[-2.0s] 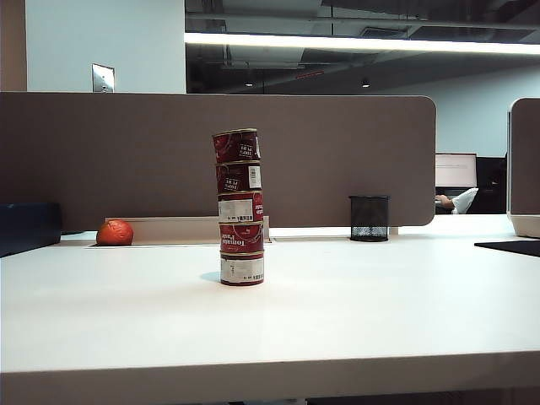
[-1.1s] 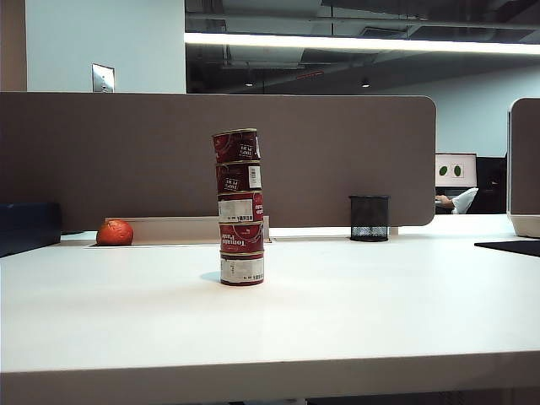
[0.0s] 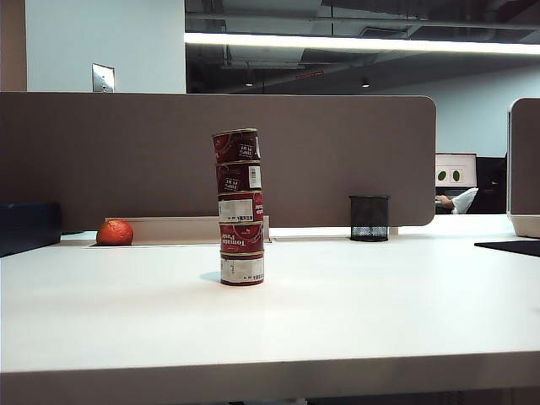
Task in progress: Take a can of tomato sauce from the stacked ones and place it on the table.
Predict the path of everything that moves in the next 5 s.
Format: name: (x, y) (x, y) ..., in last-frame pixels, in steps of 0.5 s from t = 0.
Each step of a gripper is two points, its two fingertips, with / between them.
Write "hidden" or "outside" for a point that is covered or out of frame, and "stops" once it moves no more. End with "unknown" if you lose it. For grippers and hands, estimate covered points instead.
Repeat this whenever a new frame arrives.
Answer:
robot's right gripper: outside outside outside/(328, 0) (248, 8)/(297, 58) (222, 65)/(272, 102) (220, 94)/(270, 123) (217, 111)/(267, 137) (208, 127)/(259, 150) stops

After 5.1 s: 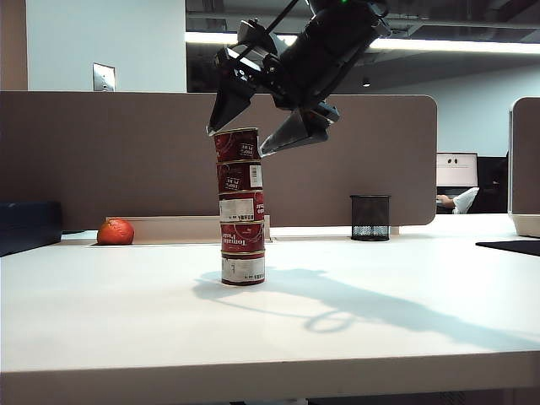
dark red tomato sauce can: (236, 146) (236, 146) (238, 145) (238, 145) (237, 142) (236, 135) (246, 118) (279, 114) (325, 115) (339, 123) (361, 127)
robot's right gripper: (209, 131)/(261, 152) (214, 133)/(255, 150) (216, 133)/(253, 148) (217, 131)/(251, 145) (217, 129)/(250, 143) (217, 119)/(249, 132) (224, 107)/(254, 119) (260, 99)/(288, 109) (307, 104)/(337, 111) (319, 111)/(348, 117) (339, 114)/(368, 120)

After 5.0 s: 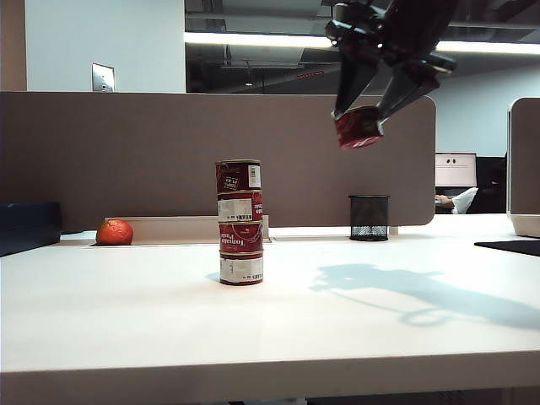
dark red tomato sauce can: (359, 127) (392, 115) (419, 111) (434, 140) (463, 149) (469, 184) (476, 218) (490, 254) (486, 266) (483, 277) (481, 282)
robot's right gripper: (338, 115)/(367, 121) (369, 96)/(399, 102) (395, 95)/(428, 102) (409, 124)/(443, 130) (443, 130)/(479, 136) (443, 166)/(479, 171) (453, 198)/(490, 203) (466, 230)/(504, 234) (465, 259)/(504, 266) (459, 254)/(498, 261) (447, 241)/(505, 252)

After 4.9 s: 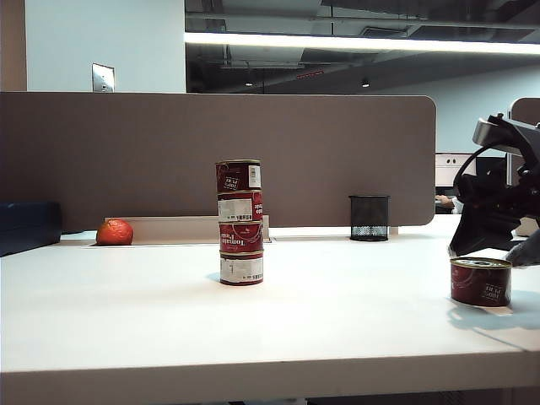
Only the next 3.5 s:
robot's right gripper: (449, 248)/(505, 259) (495, 153)/(515, 156) outside outside outside outside outside outside

